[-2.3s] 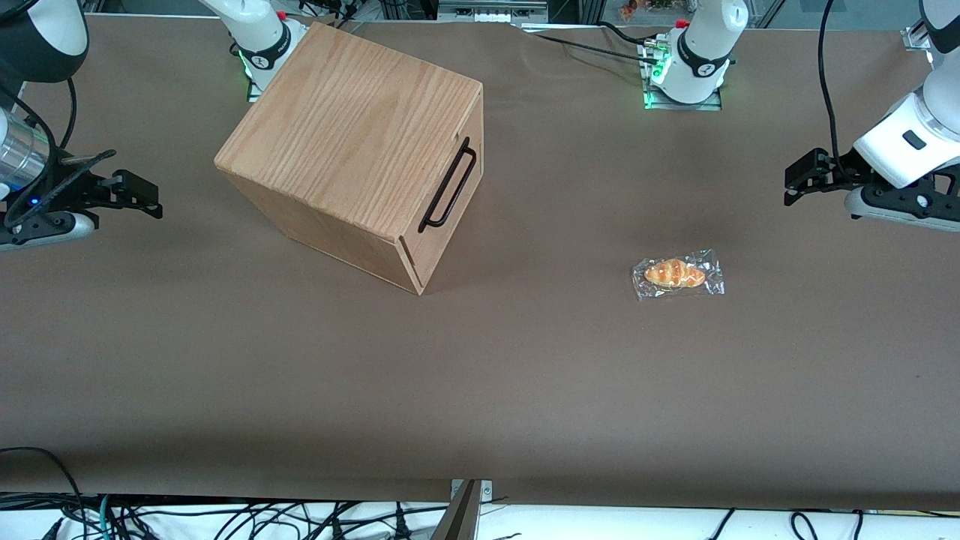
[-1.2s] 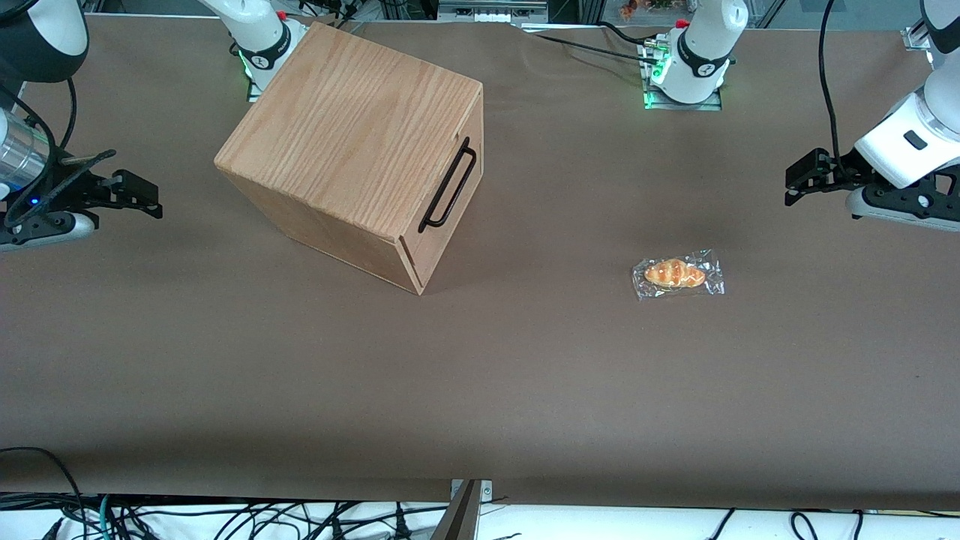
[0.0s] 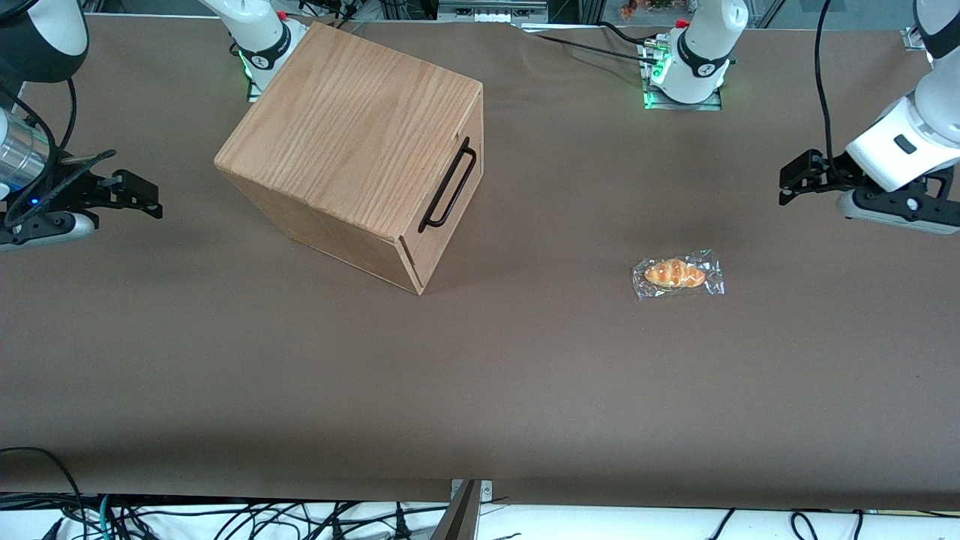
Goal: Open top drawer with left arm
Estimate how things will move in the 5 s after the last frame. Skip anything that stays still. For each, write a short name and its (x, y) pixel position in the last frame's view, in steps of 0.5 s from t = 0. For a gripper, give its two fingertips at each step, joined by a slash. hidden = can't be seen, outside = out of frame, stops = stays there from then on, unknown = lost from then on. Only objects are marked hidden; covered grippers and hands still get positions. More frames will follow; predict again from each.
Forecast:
wooden drawer with black handle: (387, 162) (387, 162) (387, 162) (387, 162) (387, 162) (389, 163) (394, 165) (402, 168) (427, 179) (443, 186) (447, 188)
right gripper: (780, 186)/(780, 202) (677, 182)/(678, 196) (575, 177)/(577, 190) (472, 173)/(475, 183) (454, 173)/(458, 183) (447, 177)/(451, 185) (450, 184)/(455, 192) (457, 195)/(462, 202) (479, 219)/(482, 225) (492, 230)/(495, 237) (496, 231)/(499, 239)

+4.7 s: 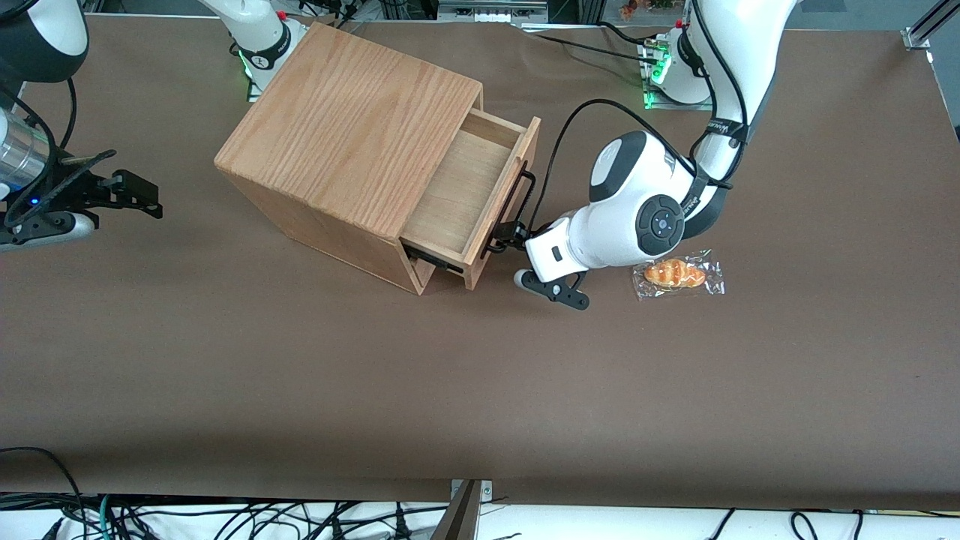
right gripper: (495, 231)/(498, 239) (497, 232)/(499, 239) (501, 233)/(503, 241) (515, 236)/(515, 245) (545, 243)/(544, 252) (631, 263)/(628, 272) (719, 264)/(716, 274) (797, 218)/(792, 237) (811, 165)/(806, 188) (808, 172)/(805, 195) (806, 174)/(802, 197)

